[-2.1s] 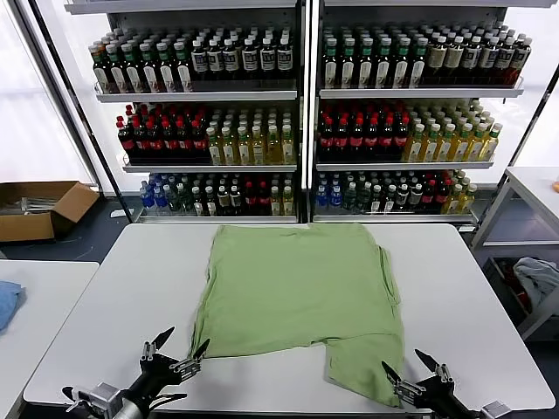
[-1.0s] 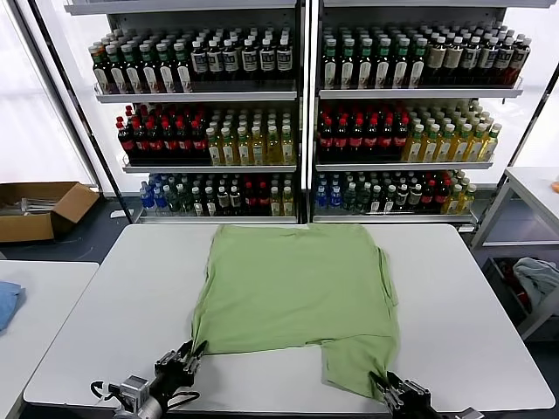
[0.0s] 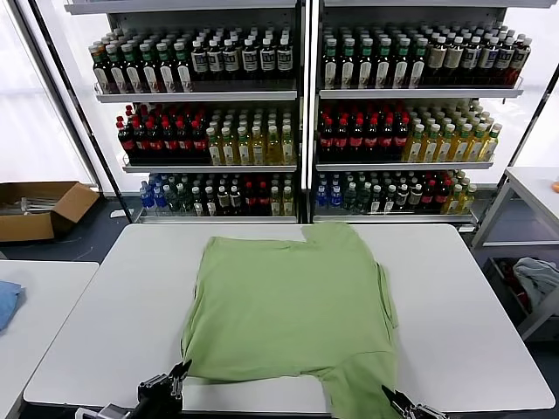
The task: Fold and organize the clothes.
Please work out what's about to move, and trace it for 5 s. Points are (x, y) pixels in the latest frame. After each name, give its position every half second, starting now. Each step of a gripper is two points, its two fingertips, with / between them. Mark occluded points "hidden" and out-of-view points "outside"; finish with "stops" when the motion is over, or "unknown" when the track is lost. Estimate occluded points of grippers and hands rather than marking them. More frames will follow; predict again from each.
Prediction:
green polo shirt: (293, 315) (296, 303) (298, 288) (297, 282) (295, 281) (293, 280) (290, 290) (285, 307) (279, 324) (276, 330) (276, 330)
robot's left gripper: (187, 361)/(189, 361) (191, 334)/(193, 335) (198, 292)/(200, 292) (198, 282)/(202, 283) (174, 292)/(197, 294) (179, 309)/(203, 310) (189, 315)/(195, 316) (186, 329)/(187, 329) (160, 375)/(162, 375) (131, 364)/(155, 365) (148, 314)/(181, 321)
robot's right gripper: (389, 386)/(387, 387) (396, 337)/(394, 337) (397, 290)/(395, 290) (386, 273)/(377, 274) (403, 300)/(376, 305) (394, 318)/(374, 321) (384, 323)/(381, 323) (386, 338)/(384, 338) (389, 371)/(384, 373) (408, 339)/(383, 345) (387, 267)/(359, 275)

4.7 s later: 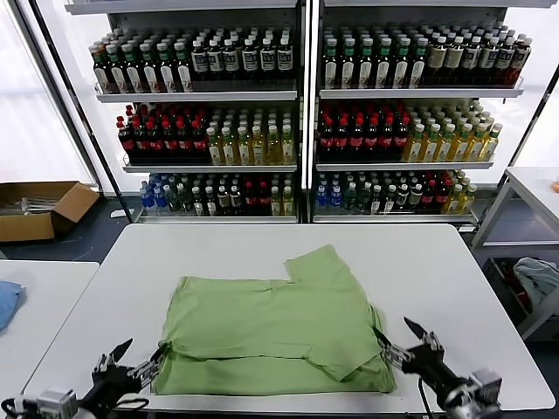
green polo shirt: (276, 330) (276, 330) (276, 330) (276, 330) (276, 331) (275, 332) (275, 332) (276, 334) (278, 347) (279, 355) (279, 355)
robot's left gripper: (132, 342)/(164, 346) (157, 298)/(188, 305) (166, 278)/(194, 282) (174, 282)/(200, 285) (187, 286)/(197, 288) (191, 287)/(193, 287) (190, 282)/(192, 282) (183, 280)/(185, 280) (180, 310)/(182, 310) (162, 350)/(176, 353) (131, 343)/(167, 344)
robot's right gripper: (405, 309)/(374, 317) (375, 251)/(349, 259) (358, 244)/(334, 251) (347, 250)/(327, 257) (329, 258)/(322, 261) (321, 260)/(319, 260) (330, 248)/(328, 249) (341, 262)/(339, 263) (357, 307)/(356, 307) (403, 327)/(392, 330) (492, 311)/(455, 310)

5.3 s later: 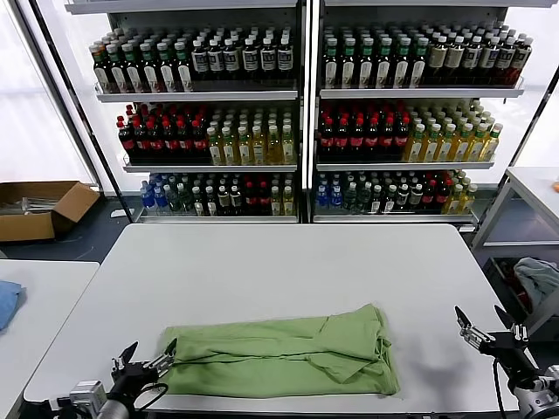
green polo shirt: (279, 355) (277, 356) (274, 357) (257, 353) (231, 347) (204, 340) (197, 342) (198, 342) (199, 342) (201, 343) (193, 342)
robot's left gripper: (136, 344)/(173, 340) (150, 358)/(181, 353) (167, 364)/(176, 362) (112, 333)/(115, 333) (54, 284)/(57, 283) (156, 290)/(159, 290) (215, 315)/(217, 315) (234, 335)/(251, 336) (196, 318)/(231, 321) (148, 318)/(183, 320) (149, 325)/(177, 325)
robot's right gripper: (501, 311)/(462, 309) (504, 307)/(465, 305) (496, 295)/(458, 294) (482, 284)/(445, 285) (471, 285)/(434, 286) (479, 286)/(441, 287) (490, 282)/(451, 282) (490, 277)/(451, 277) (491, 277)/(452, 276) (497, 280)/(457, 280) (507, 285)/(466, 283)

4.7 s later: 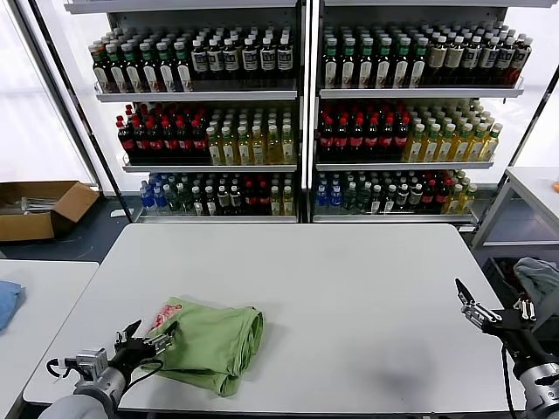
green polo shirt: (202, 343) (187, 341) (173, 340) (112, 325) (69, 312) (144, 318) (194, 325) (234, 330) (234, 330) (233, 331) (255, 332)
robot's left gripper: (141, 321)/(175, 322) (158, 329)/(179, 328) (157, 330)/(160, 330) (53, 307)/(56, 305) (18, 283)/(22, 282) (148, 302)/(152, 302) (231, 312)/(235, 311) (250, 306)/(269, 301) (201, 283)/(231, 274) (173, 279)/(205, 270) (171, 283)/(202, 272)
robot's right gripper: (504, 283)/(463, 282) (509, 286)/(468, 284) (510, 285)/(469, 283) (499, 282)/(459, 281) (499, 285)/(459, 284) (496, 290)/(457, 289) (489, 290)/(449, 291) (415, 293)/(381, 297) (326, 316)/(296, 323) (290, 332)/(267, 341) (285, 334)/(280, 337)

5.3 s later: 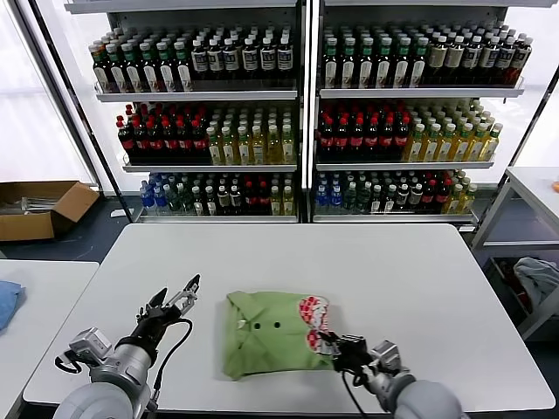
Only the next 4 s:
green polo shirt: (279, 333) (311, 333) stops
robot's left gripper: (167, 289)/(198, 277) (169, 294)/(199, 281) (172, 296)/(203, 286) (172, 297)/(204, 288) (175, 297)/(207, 288) (173, 297)/(204, 288) (158, 289)/(190, 282) (140, 273)/(176, 273) (146, 272)/(185, 279)
robot's right gripper: (316, 331)/(314, 332) (375, 322)/(363, 329) (366, 302)/(336, 314) (340, 313)/(310, 323) (315, 298)/(284, 308) (308, 307)/(279, 319) (348, 265)/(315, 275) (411, 269)/(376, 274) (438, 284)/(402, 287)

